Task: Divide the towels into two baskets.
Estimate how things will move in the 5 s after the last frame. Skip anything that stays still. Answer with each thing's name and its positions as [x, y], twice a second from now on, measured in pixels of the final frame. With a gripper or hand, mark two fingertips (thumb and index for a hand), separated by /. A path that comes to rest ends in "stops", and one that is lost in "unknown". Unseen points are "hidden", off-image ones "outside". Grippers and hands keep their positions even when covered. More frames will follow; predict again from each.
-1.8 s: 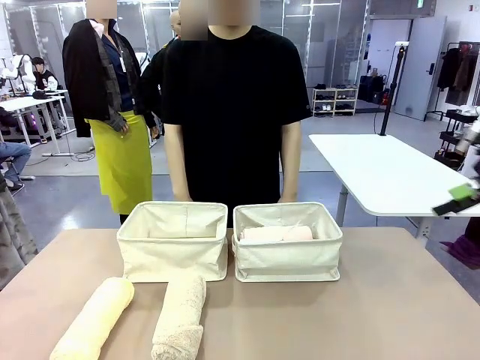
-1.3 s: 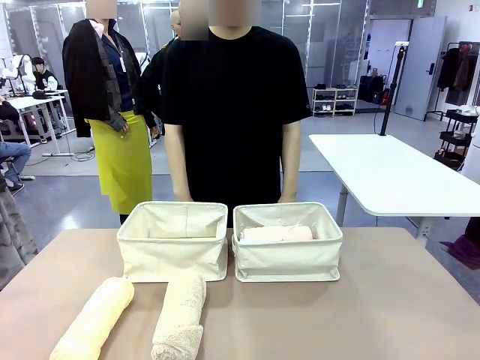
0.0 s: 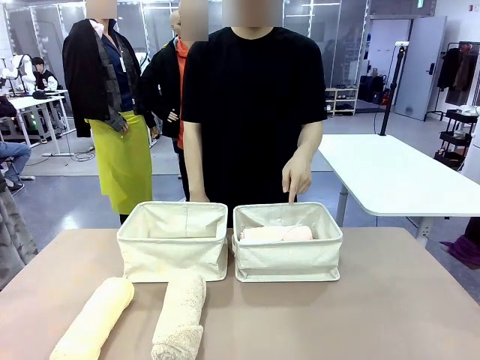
hand on the left: [210, 215]/[203, 226] [219, 215]/[212, 226] [215, 214]/[209, 225] [201, 214]/[194, 225] [189, 214]/[182, 224] [188, 214]/[182, 225] [191, 214]/[184, 225] stops
robot's left gripper: outside outside outside outside [11, 212]/[5, 227] [68, 253]/[44, 260] [96, 275]/[65, 276] [102, 296]/[70, 294] [108, 313]/[76, 310] [113, 326]/[87, 323] [109, 324]/[97, 322]

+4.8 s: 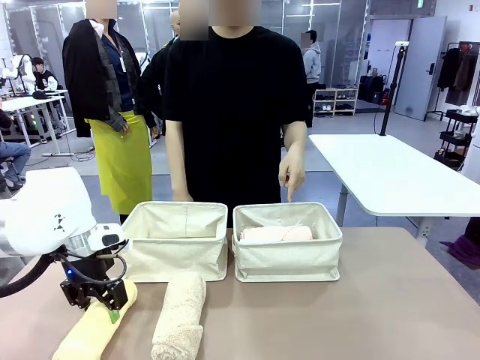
rolled yellow towel: [95, 324] [95, 320] [74, 295] [76, 278] [98, 248] [163, 227] [239, 207] [282, 201] [286, 211] [289, 219] [293, 224]
hand on the right: [282, 186]/[289, 202] [283, 185]/[291, 202] [283, 185]/[292, 201] [283, 185]/[292, 201] [283, 185]/[291, 201] [282, 185]/[290, 201] [282, 185]/[290, 201] [278, 184]/[286, 200] [266, 192]/[272, 204] [278, 210]/[284, 222] [274, 215]/[279, 226]
robot's left gripper: [110, 325]/[95, 323] [110, 315]/[95, 313] [87, 288]/[74, 281] [86, 288]/[74, 281] [102, 264]/[94, 253] [187, 199]/[187, 188] [261, 204]/[262, 192] [286, 207]/[287, 196] [290, 218]/[291, 206] [291, 225]/[294, 205] [294, 224]/[296, 201]

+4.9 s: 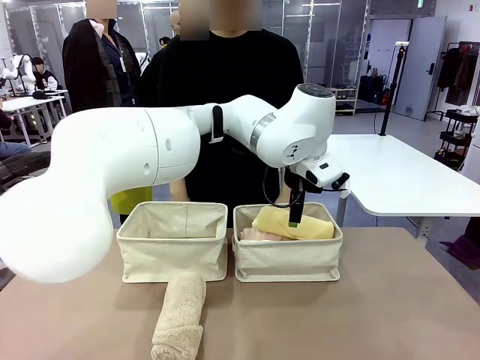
hand on the left: [191, 215]/[185, 226] [191, 215]/[185, 226] [193, 216]/[187, 227] [193, 216]/[186, 227] [191, 216]/[184, 226] [190, 215]/[183, 225] [191, 214]/[184, 225] [193, 214]/[186, 225] [190, 213]/[183, 223] [186, 203]/[177, 209] [183, 188]/[177, 198]
robot's left gripper: [294, 224]/[296, 201] [294, 224]/[296, 201] [294, 224]/[296, 201] [294, 224]/[296, 201] [290, 207]/[282, 190] [240, 201]/[224, 189] [168, 219]/[155, 217] [105, 222]/[99, 226] [48, 212]/[45, 225] [37, 216]/[33, 230] [23, 216]/[19, 235]

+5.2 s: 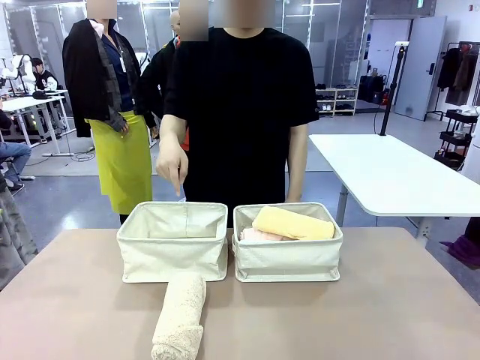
hand on the left: [182, 183]/[179, 196] [191, 191]/[185, 203] [195, 183]/[189, 195] [191, 185]/[184, 198] [193, 188]/[186, 202] [194, 189]/[187, 204] [194, 189]/[187, 204] [190, 188]/[183, 205] [186, 188]/[178, 207] [182, 187]/[174, 208] [183, 188]/[174, 208]
hand on the right: [283, 216]/[288, 227] [297, 215]/[301, 226] [307, 215]/[311, 226] [307, 217]/[311, 227] [312, 217]/[316, 228] [312, 218]/[317, 228] [311, 218]/[316, 228] [302, 217]/[306, 227] [292, 217]/[297, 227] [283, 216]/[288, 227] [283, 216]/[288, 226]
robot's left gripper: outside outside outside outside outside outside outside [85, 206]/[64, 232] [149, 258]/[113, 265] [167, 295]/[129, 296] [167, 294]/[128, 296]

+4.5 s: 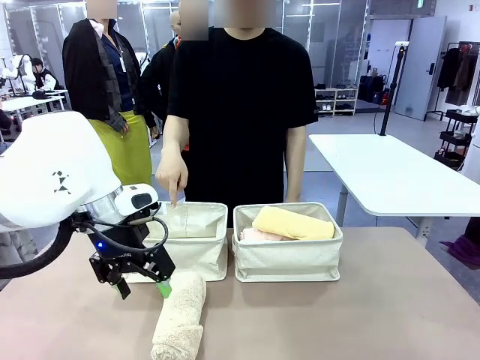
rolled beige towel: [180, 318] [180, 318] [180, 318] [180, 318] [180, 318] [178, 320] [177, 320] [174, 288] [169, 265] [163, 254] [153, 223]
robot's left gripper: [167, 295]/[129, 296] [167, 294]/[128, 296] [182, 302]/[141, 304] [199, 304]/[157, 305] [202, 308]/[162, 311] [199, 317]/[163, 321] [191, 320]/[166, 322] [197, 299]/[176, 298] [184, 261]/[163, 259] [180, 255]/[160, 251] [157, 231]/[147, 220]

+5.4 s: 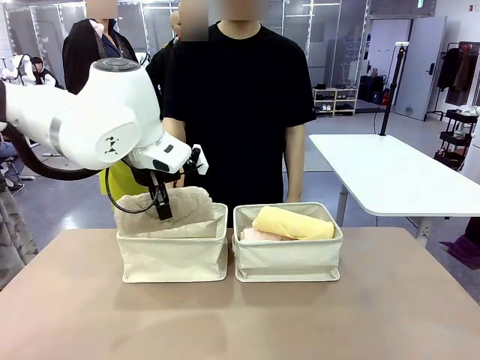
rolled beige towel: [163, 211] [174, 213] [177, 223] [176, 237] stops
hand on the left: [181, 188]/[173, 207] [181, 188]/[173, 206] [185, 193]/[177, 209] [193, 202]/[184, 214] [187, 213]/[180, 223] [195, 214]/[188, 224] [172, 215]/[166, 226] [167, 215]/[161, 225] [167, 214]/[161, 225] [197, 217]/[191, 227] [199, 218]/[192, 227]
hand on the right: [283, 215]/[288, 226] [283, 215]/[288, 226] [283, 215]/[288, 226] [282, 216]/[287, 226] [280, 215]/[285, 226] [271, 212]/[277, 223] [263, 208]/[270, 219] [253, 209]/[259, 220] [251, 212]/[257, 223] [270, 211]/[276, 222] [279, 211]/[285, 222]
robot's left gripper: [169, 218]/[166, 205] [180, 222]/[177, 210] [180, 227]/[177, 212] [182, 226]/[180, 207] [183, 223]/[180, 201] [184, 224]/[181, 202] [184, 224]/[181, 202] [183, 223]/[179, 202] [152, 205]/[142, 197] [79, 204]/[73, 211] outside

